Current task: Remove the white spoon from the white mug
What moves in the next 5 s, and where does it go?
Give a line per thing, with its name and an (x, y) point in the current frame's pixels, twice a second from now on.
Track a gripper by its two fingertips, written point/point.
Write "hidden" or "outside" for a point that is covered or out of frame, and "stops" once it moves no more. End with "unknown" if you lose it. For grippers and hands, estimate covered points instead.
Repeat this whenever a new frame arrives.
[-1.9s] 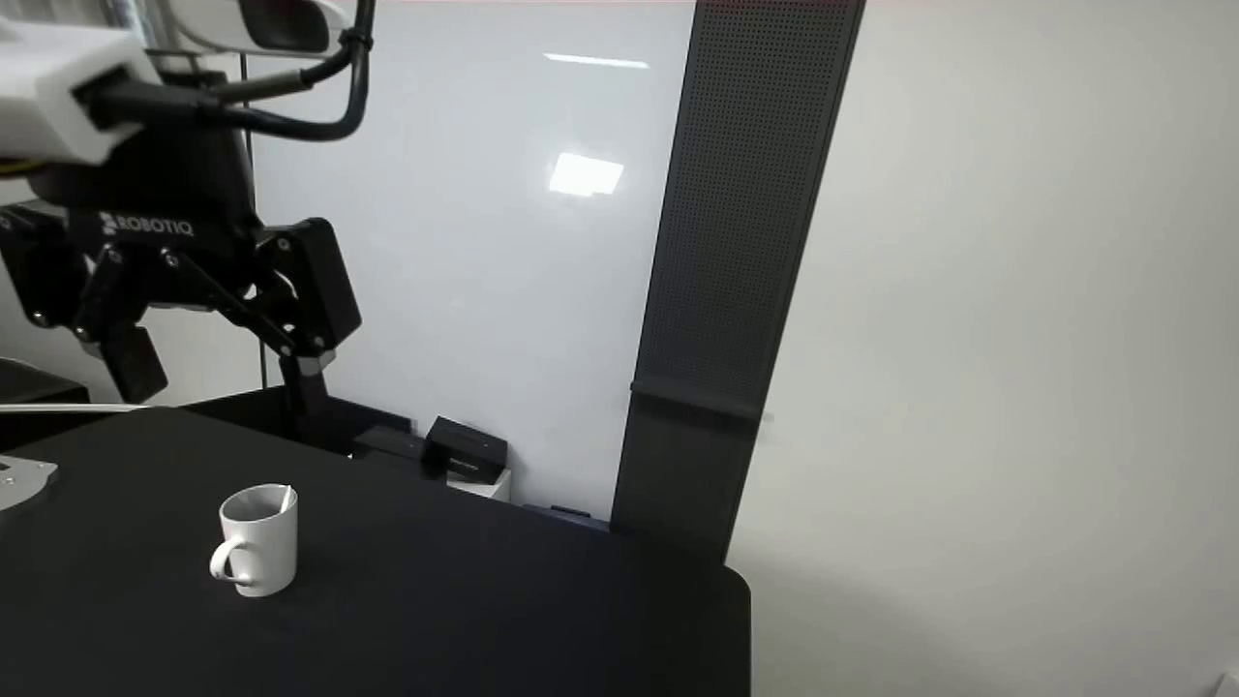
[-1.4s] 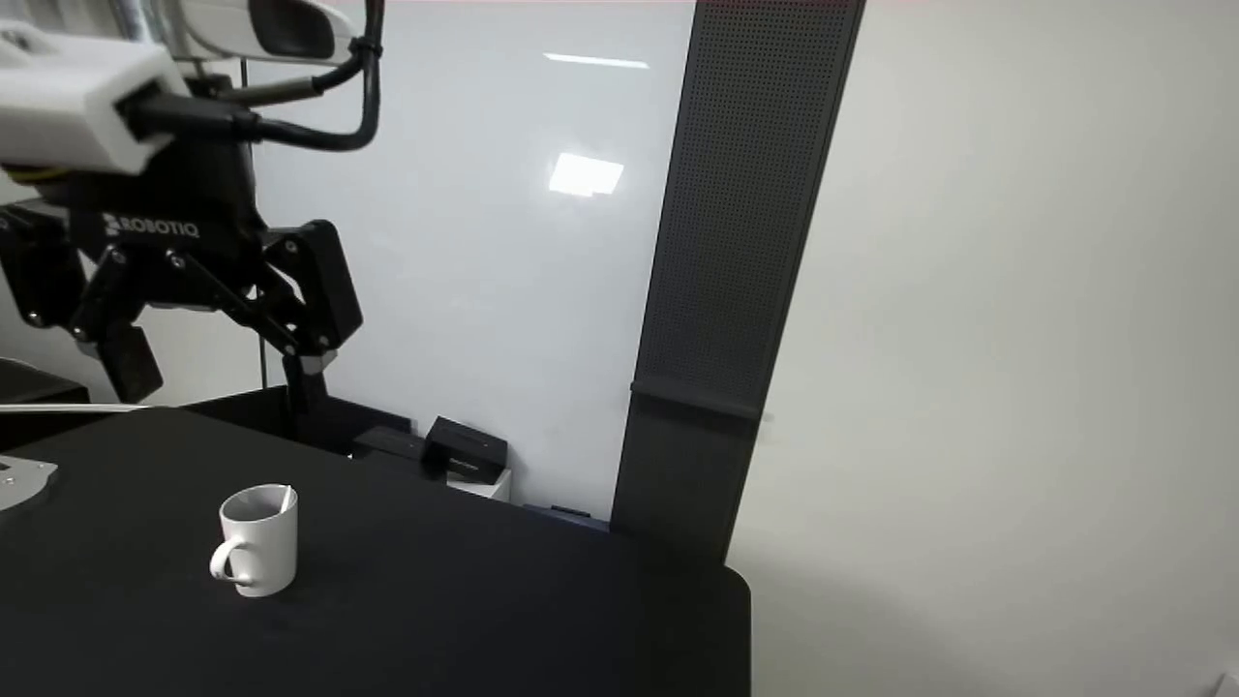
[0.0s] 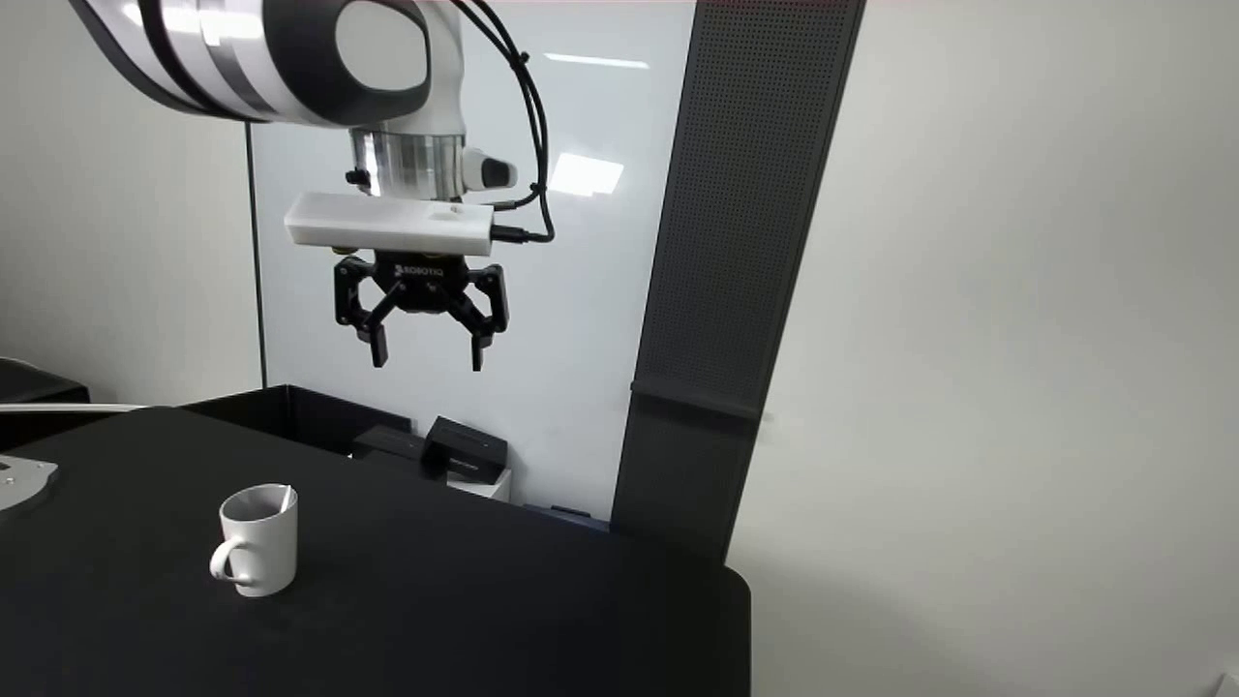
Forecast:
gripper: (475, 366)/(387, 363) (439, 367)/(360, 364) (393, 383)/(314, 379) (359, 400)/(279, 396) (352, 414)/(274, 413) (354, 413)/(276, 412) (338, 429)/(255, 429) (341, 434)/(258, 435) (360, 436)/(283, 439) (363, 444)/(290, 447) (347, 453)/(275, 458)

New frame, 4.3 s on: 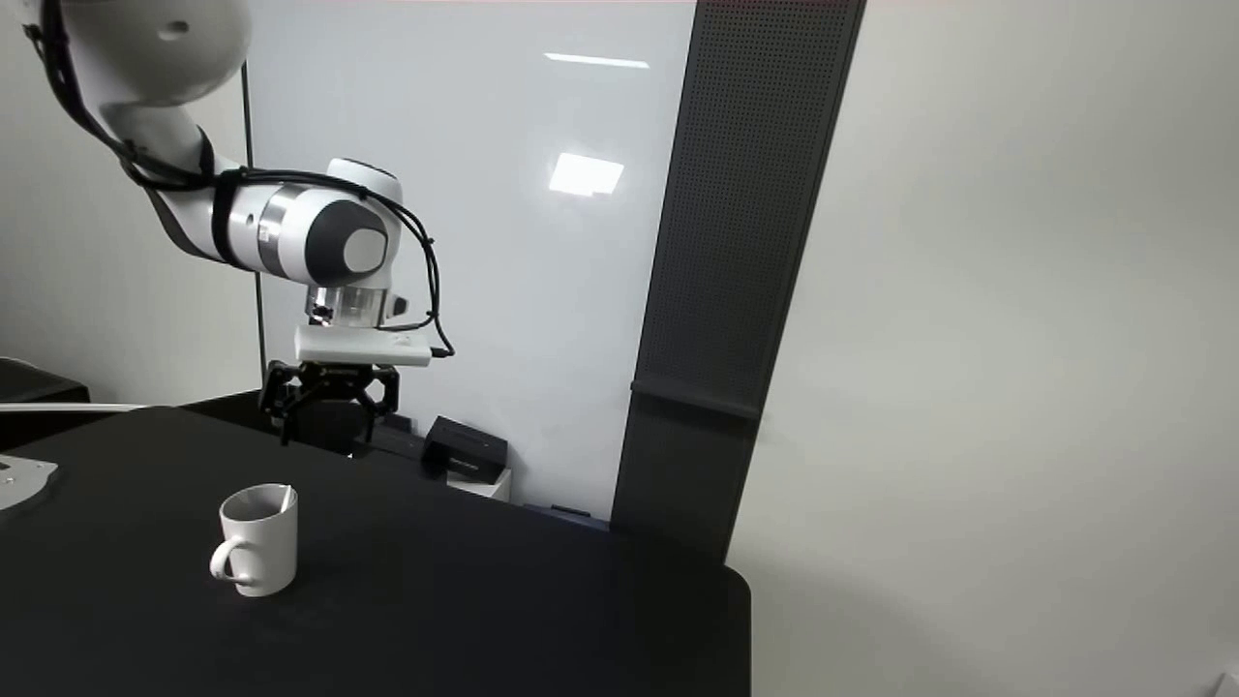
white plastic spoon: (269, 532) (269, 532) (269, 532) (269, 532) (269, 532) (269, 532) (269, 532) (272, 529) (281, 507) (290, 485) (297, 444)
gripper: (364, 440)/(290, 443) (355, 449)/(283, 452) (343, 459)/(271, 465) (342, 464)/(271, 471) (341, 469)/(269, 476) (341, 472)/(269, 478) (332, 480)/(275, 486) (314, 490)/(293, 493) (307, 490)/(303, 490) (320, 454)/(316, 455) (325, 407)/(322, 407)

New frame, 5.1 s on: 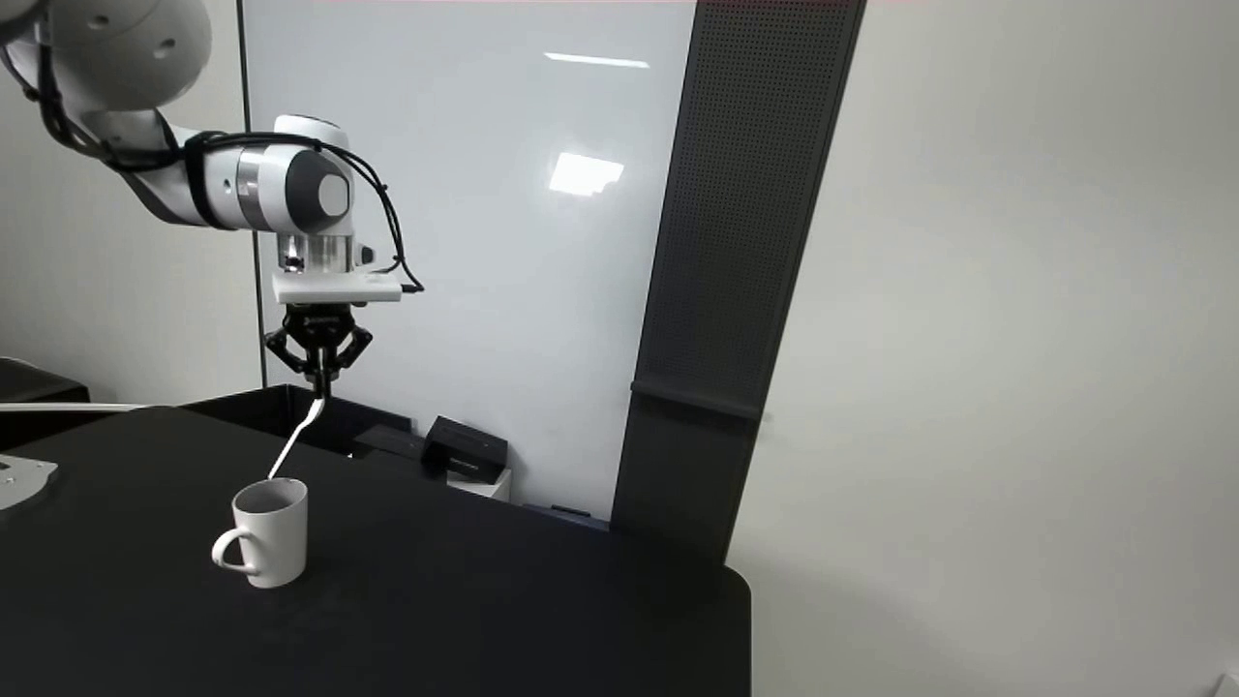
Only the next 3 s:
white plastic spoon: (298, 432) (337, 429) (393, 470) (417, 526) (440, 581) (442, 630) (431, 680)
gripper: (326, 397)/(322, 397) (365, 386)/(362, 387) (427, 432)/(424, 431) (473, 490)/(469, 489) (490, 557)/(486, 556) (491, 612)/(487, 611) (506, 608)/(478, 601)

